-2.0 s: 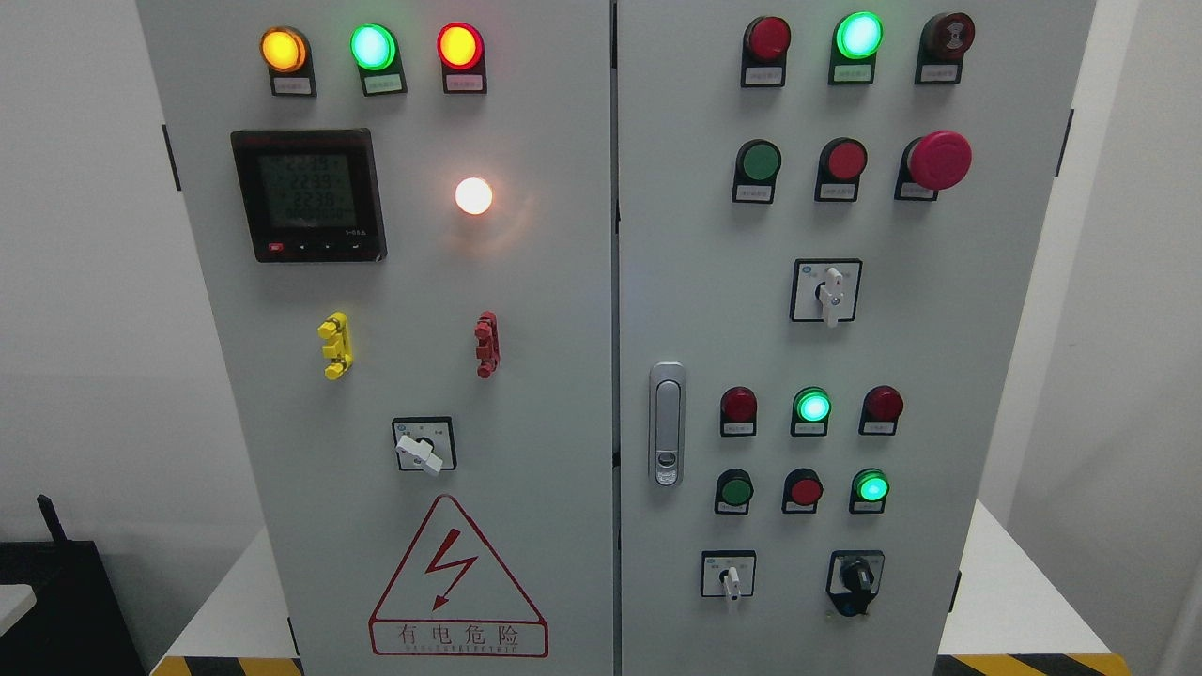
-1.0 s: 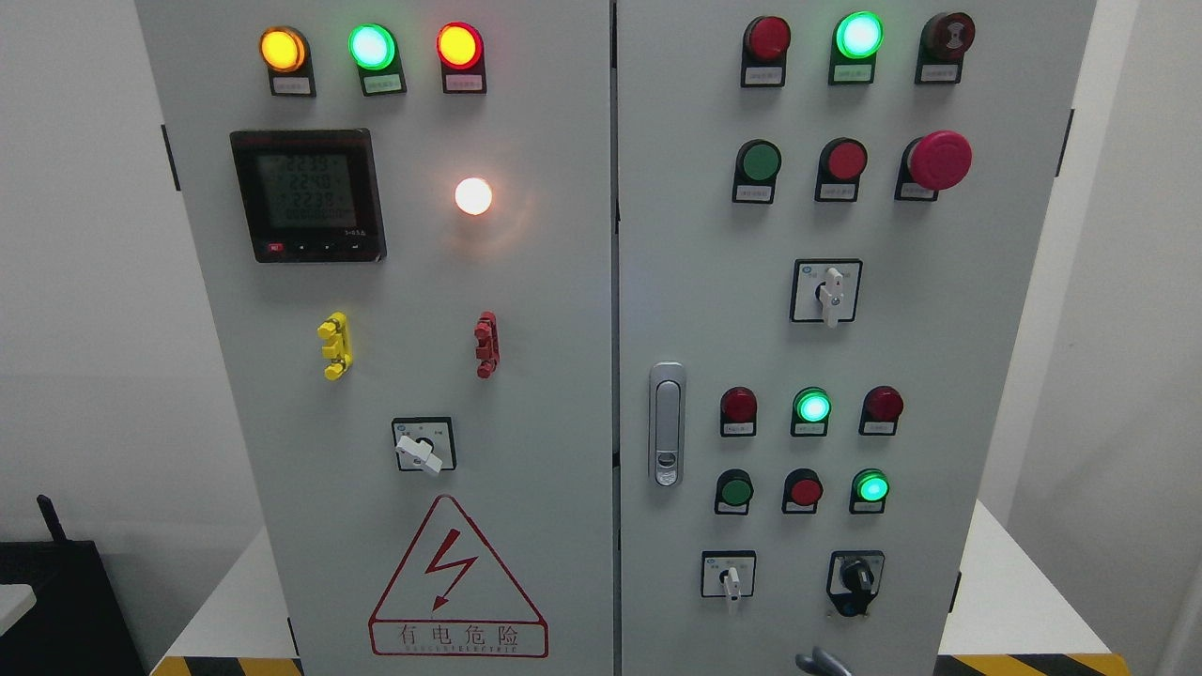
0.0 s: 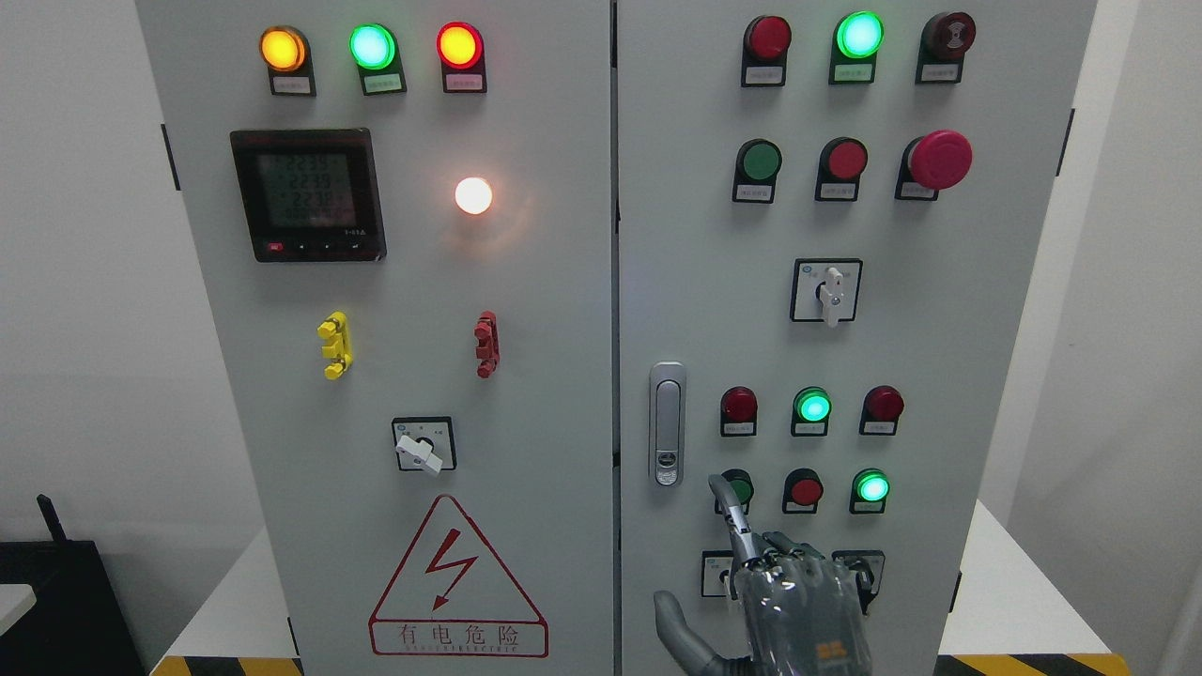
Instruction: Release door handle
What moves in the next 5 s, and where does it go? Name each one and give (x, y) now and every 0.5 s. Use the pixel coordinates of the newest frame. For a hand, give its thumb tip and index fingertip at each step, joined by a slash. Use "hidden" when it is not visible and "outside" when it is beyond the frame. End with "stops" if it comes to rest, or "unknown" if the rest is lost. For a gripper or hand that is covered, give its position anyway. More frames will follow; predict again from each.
grey five-fingered robot hand: (663, 595)/(716, 479) (625, 595)/(665, 477) (614, 588)/(656, 479) (617, 586)/(658, 478) (619, 585)/(660, 476) stops

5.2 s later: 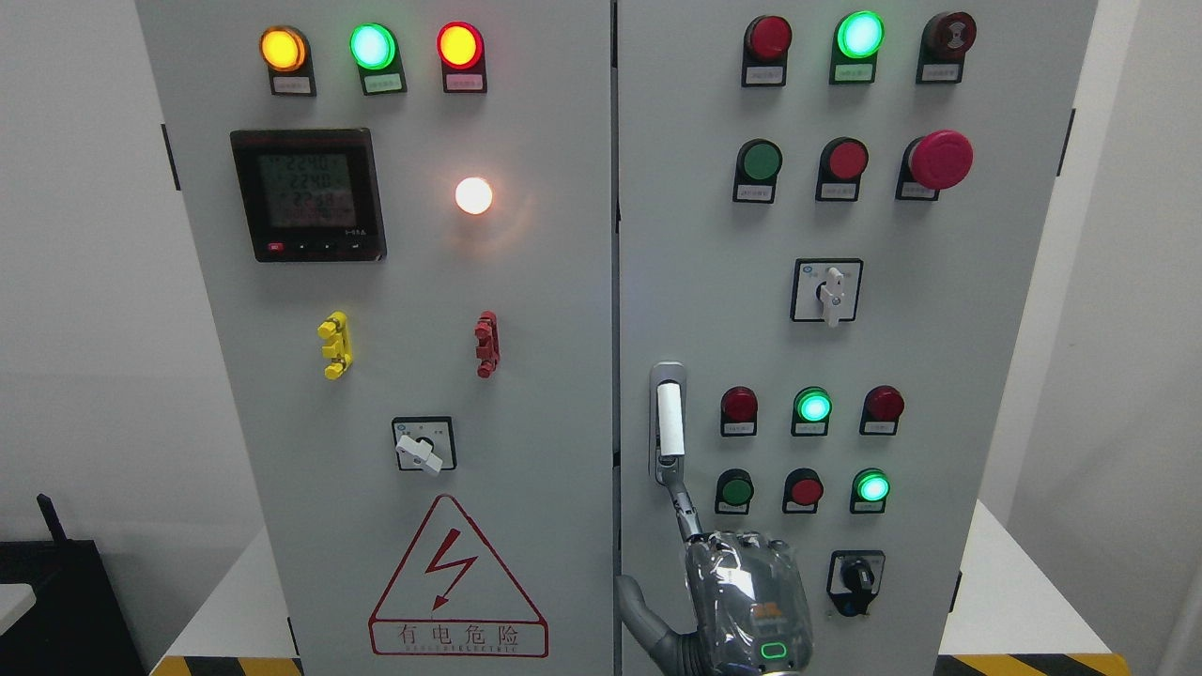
grey five-fingered robot hand: (625, 578)/(669, 471) (644, 576)/(688, 497) (652, 556)/(700, 538) (651, 523)/(710, 552) (647, 495)/(713, 534) (647, 473)/(714, 515) (648, 460)/(714, 503) (651, 456)/(716, 501) (655, 454)/(719, 501) stops

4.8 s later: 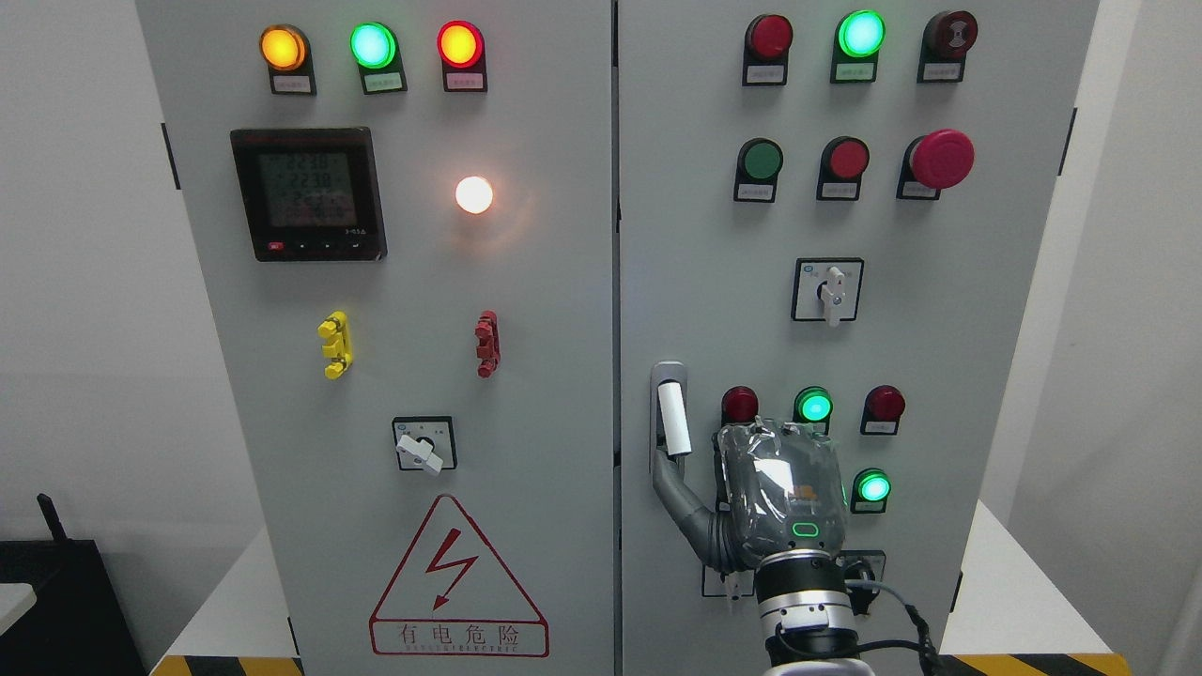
silver door handle lever: (674, 417) (678, 417) (681, 415) (685, 414) (687, 412) (690, 408) stops
grey five-fingered robot hand: (661, 451)/(725, 498) (665, 449)/(729, 496) (674, 447)/(738, 494) (684, 444)/(747, 491) (696, 442)/(757, 487) (702, 436)/(762, 481) (707, 430)/(767, 475) (711, 421)/(771, 467) (716, 419)/(773, 467) (732, 468)/(788, 507) (756, 512)/(809, 519)

